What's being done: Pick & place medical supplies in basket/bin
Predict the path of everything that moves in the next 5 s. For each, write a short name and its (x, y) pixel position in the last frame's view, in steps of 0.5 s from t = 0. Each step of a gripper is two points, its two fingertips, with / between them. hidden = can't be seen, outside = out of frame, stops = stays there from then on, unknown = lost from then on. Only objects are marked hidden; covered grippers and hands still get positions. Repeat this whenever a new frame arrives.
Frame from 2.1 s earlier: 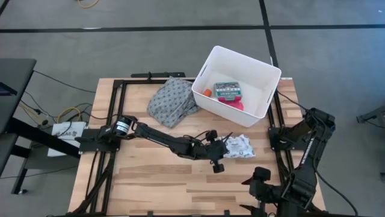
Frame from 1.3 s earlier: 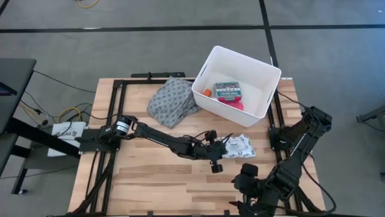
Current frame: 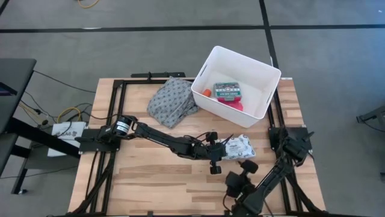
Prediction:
white patterned soft packet: (237, 148) (237, 149) (237, 154) (235, 156) (233, 159) stops
robot's left gripper: (226, 153)/(226, 153) (227, 155)/(227, 155) (228, 161)/(228, 161) (229, 164)/(229, 164) (230, 164)/(230, 164) (230, 165)/(230, 165) (230, 164)/(230, 164) (230, 164)/(230, 164) (230, 165)/(230, 165) (229, 167)/(229, 167) (229, 168)/(229, 168)
robot's right gripper: (231, 174)/(239, 161) (231, 168)/(239, 156) (226, 166)/(235, 154) (226, 165)/(234, 153) (219, 172)/(227, 159) (219, 172)/(227, 159) (219, 172)/(226, 159) (218, 171)/(226, 158) (218, 168)/(225, 157) (222, 164)/(225, 158) (224, 164)/(227, 159)

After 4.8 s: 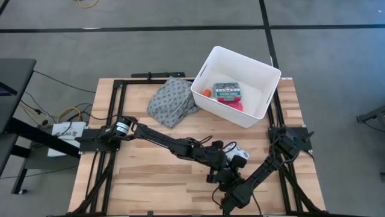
white patterned soft packet: (232, 157) (231, 157) (233, 159) (238, 161) (221, 156) (209, 141) (224, 121) (238, 100) (247, 89) (247, 90) (247, 92)
robot's left gripper: (229, 168)/(229, 168) (224, 171)/(224, 171) (215, 163)/(215, 164) (208, 162)/(208, 162) (200, 142)/(200, 143) (179, 133)/(179, 133) (160, 132)/(160, 132) (160, 142)/(160, 142) (161, 144)/(161, 144) (162, 152)/(162, 152) (163, 151)/(163, 151)
robot's right gripper: (223, 164)/(226, 158) (223, 165)/(226, 159) (225, 168)/(227, 162) (235, 169)/(237, 163) (214, 165)/(216, 159) (199, 151)/(201, 144) (210, 96)/(214, 89) (231, 72)/(236, 67) (237, 84)/(242, 78) (232, 87)/(238, 79) (231, 84)/(236, 75)

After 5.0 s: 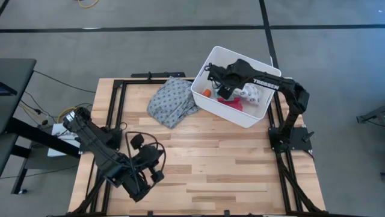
robot's left gripper: (163, 151)/(163, 151) (155, 131)/(155, 131) (142, 128)/(142, 128) (152, 143)/(152, 143) (146, 133)/(146, 133) (147, 127)/(147, 128) (143, 129)/(143, 129) (145, 128)/(145, 128) (146, 129)/(146, 129) (149, 127)/(149, 127) (150, 128)/(150, 128)
robot's right gripper: (231, 84)/(236, 75) (230, 89)/(237, 78) (253, 139)/(255, 126) (251, 171)/(247, 158) (254, 167)/(248, 155) (250, 146)/(247, 134) (250, 145)/(247, 133) (263, 153)/(257, 141) (267, 167)/(259, 157) (257, 161)/(250, 151) (257, 162)/(250, 151)

